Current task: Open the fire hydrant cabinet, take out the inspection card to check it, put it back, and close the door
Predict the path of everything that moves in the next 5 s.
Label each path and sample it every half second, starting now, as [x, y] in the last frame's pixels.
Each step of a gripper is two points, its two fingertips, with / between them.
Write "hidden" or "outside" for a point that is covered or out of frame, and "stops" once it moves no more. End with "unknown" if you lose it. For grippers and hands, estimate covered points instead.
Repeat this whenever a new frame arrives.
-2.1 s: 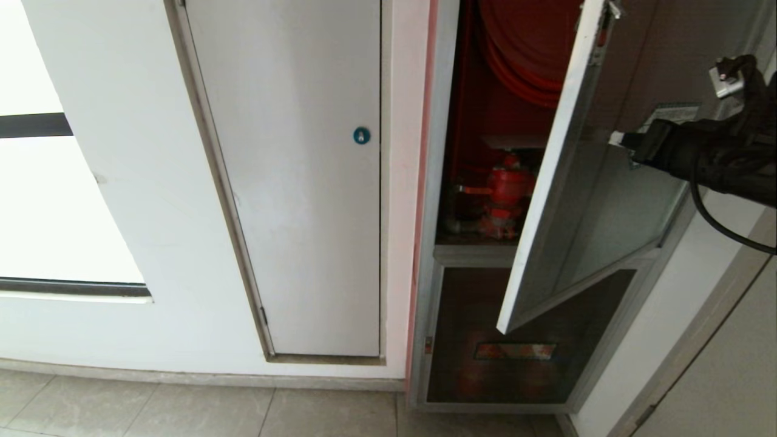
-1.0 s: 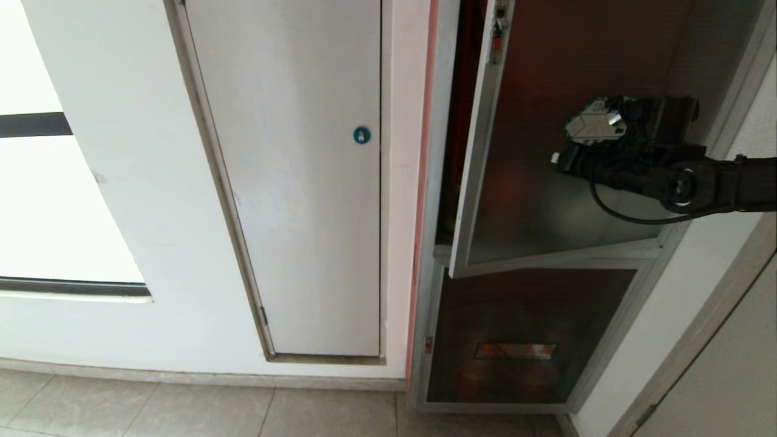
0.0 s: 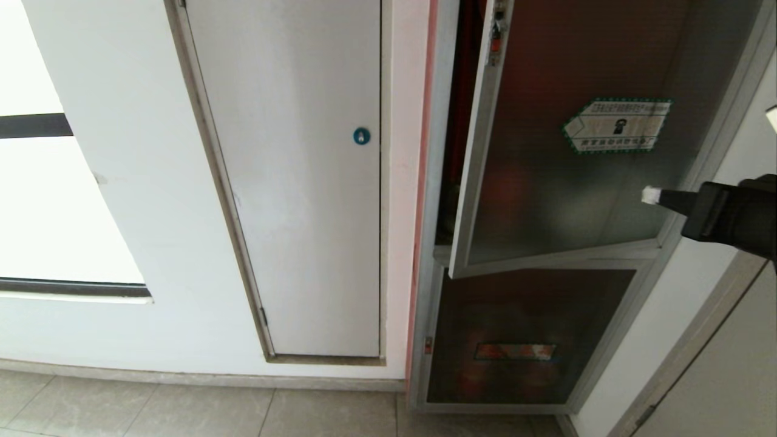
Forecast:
glass cabinet door with metal frame: [594, 121] [594, 121] [594, 121] [594, 121] [594, 121] [594, 121] [596, 122] [612, 128] [633, 141] [654, 168] [674, 221]

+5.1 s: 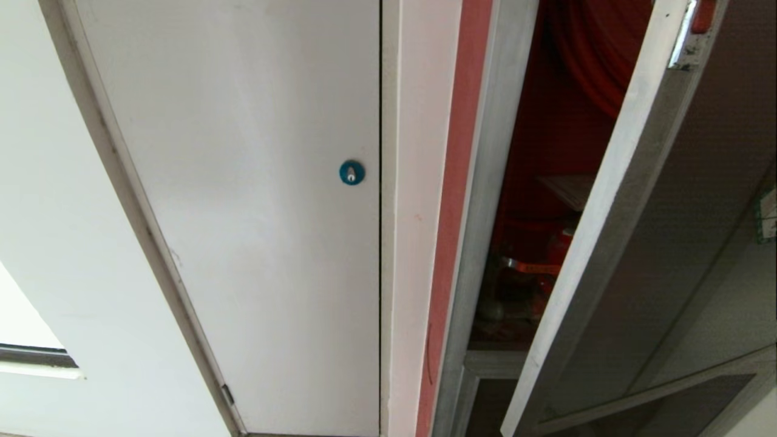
glass cabinet door with metal frame: [676, 228] [681, 234] [686, 239] [687, 240] [687, 240] [687, 240] [687, 240] [687, 240] [687, 240] [682, 235] [663, 216]
black gripper with white tips: outside outside outside outside outside outside outside outside outside [653, 226]/[652, 210] [601, 181]/[601, 169]

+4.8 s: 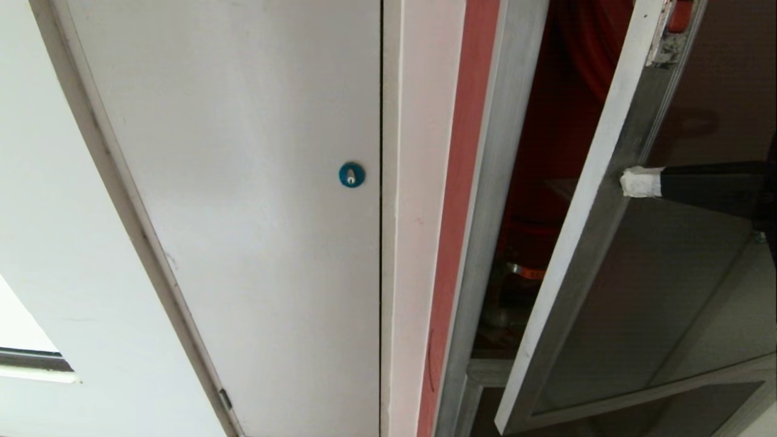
glass cabinet door with metal frame: [671, 225] [651, 204] [644, 198] [638, 194] stops
black gripper with white tips: [624, 188]/[624, 175] [566, 171]/[567, 160] [548, 167]/[549, 157] [533, 164]/[534, 154] [529, 160]/[531, 151] [556, 123]/[557, 112] outside outside outside outside outside

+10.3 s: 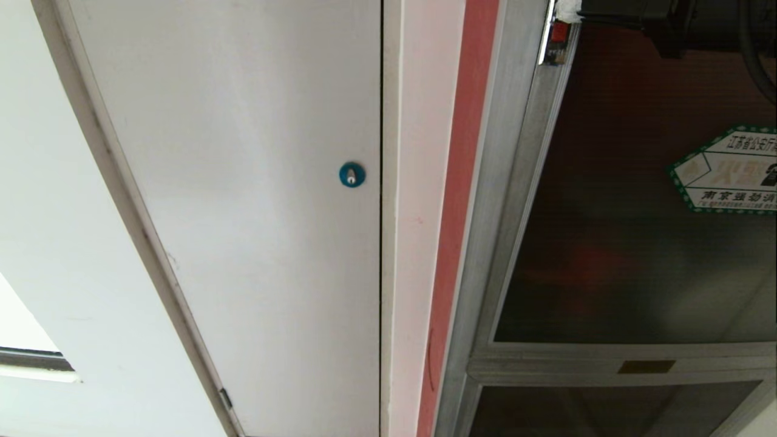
black gripper with white tips: [556, 15]/[557, 4] [553, 18]/[555, 7] [551, 22]/[552, 11] [549, 28]/[550, 17] [558, 22]/[559, 11] [572, 13]/[573, 2] outside outside outside outside outside

